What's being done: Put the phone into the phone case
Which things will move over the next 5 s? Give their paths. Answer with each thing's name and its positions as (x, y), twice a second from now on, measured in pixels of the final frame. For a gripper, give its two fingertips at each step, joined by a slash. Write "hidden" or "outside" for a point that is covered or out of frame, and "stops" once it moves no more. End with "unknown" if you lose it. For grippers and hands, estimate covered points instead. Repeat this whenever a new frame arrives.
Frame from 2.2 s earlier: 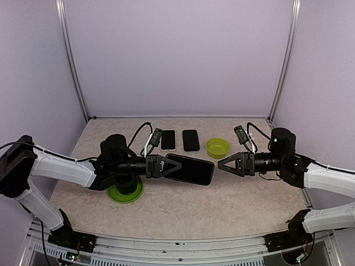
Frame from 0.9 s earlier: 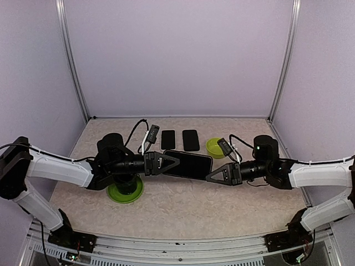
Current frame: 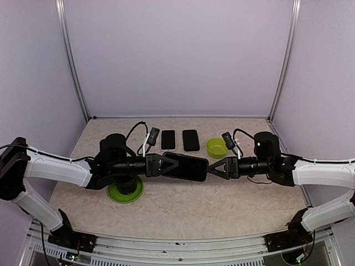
black phone in dark case: (185, 167) (184, 166) (182, 166) (184, 169) (188, 176) (190, 178) (194, 173) (190, 174) (188, 175) (187, 175) (186, 176)
robot's left gripper: (177, 163)/(177, 163) (176, 162)/(177, 162) (175, 163)/(176, 163) (176, 165)/(177, 165) (181, 173)/(182, 173) (182, 173)/(183, 173) (186, 168)/(186, 168) (183, 169)/(184, 169) (182, 171)/(183, 171) (182, 170)/(183, 171) (177, 171)/(178, 171)
robot's right gripper: (207, 169)/(211, 168) (207, 168)/(207, 168) (218, 162)/(218, 162) (216, 167)/(218, 165) (210, 171)/(211, 170) (209, 172)/(209, 172) (217, 165)/(217, 165) (222, 163)/(221, 162) (215, 172)/(216, 172) (208, 175)/(210, 174) (211, 176)/(211, 176)

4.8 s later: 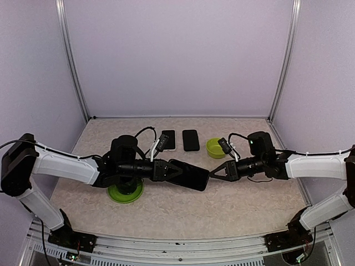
black phone in dark case: (187, 175) (189, 179) (195, 186) (195, 197) (193, 199) (198, 179) (203, 154) (202, 150) (201, 151) (195, 148) (190, 146)
robot's left gripper: (180, 171)/(181, 171) (177, 172)/(178, 173) (190, 181)/(191, 182) (190, 191)/(191, 192) (189, 193)/(190, 196) (173, 154)/(183, 163) (174, 157)/(184, 161) (187, 164)/(194, 167) (196, 169)/(196, 169) (193, 166)/(194, 167) (186, 159)/(187, 159)
robot's right gripper: (210, 175)/(210, 175) (209, 175)/(211, 173) (207, 176)/(207, 168) (202, 197)/(200, 192) (198, 200)/(198, 199) (205, 178)/(206, 177) (210, 153)/(210, 152) (209, 151)/(209, 151) (207, 154)/(207, 154) (206, 156)/(207, 154) (202, 166)/(203, 165)

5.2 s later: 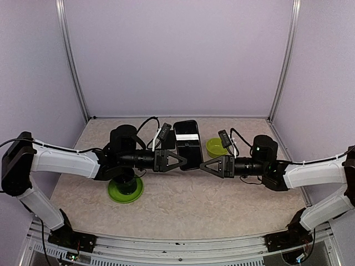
black phone in dark case: (188, 145) (186, 144) (177, 138) (158, 126) (146, 125) (148, 129) (144, 132) (144, 134) (145, 135) (145, 136) (143, 138)
robot's left gripper: (185, 161)/(186, 161) (182, 161)/(183, 161) (171, 154)/(173, 154) (153, 134)/(155, 134) (143, 137)/(145, 137) (143, 140)/(145, 139) (139, 141)/(140, 141) (141, 143)/(143, 142) (141, 141)/(144, 140) (140, 141)/(143, 139) (135, 140)/(140, 138)
robot's right gripper: (200, 166)/(202, 166) (196, 165)/(196, 165) (199, 161)/(202, 160) (203, 162)/(208, 160) (208, 161)/(212, 157) (209, 164)/(214, 160) (209, 164)/(213, 161) (209, 165)/(213, 162) (209, 166)/(213, 163) stops

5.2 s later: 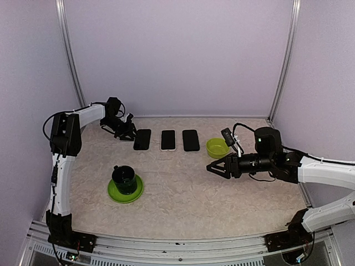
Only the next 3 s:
robot's left gripper: (134, 140)/(139, 137) (130, 137)/(137, 135) (134, 138)/(141, 136) (137, 139)/(144, 136) (127, 131)/(138, 126) (115, 121)/(132, 116) (90, 130)/(107, 127)
robot's right gripper: (208, 167)/(212, 165) (207, 168)/(212, 165) (207, 167)/(214, 163) (208, 167)/(214, 163) (213, 163)/(226, 156) (232, 151)/(251, 147) (246, 139)/(267, 137)

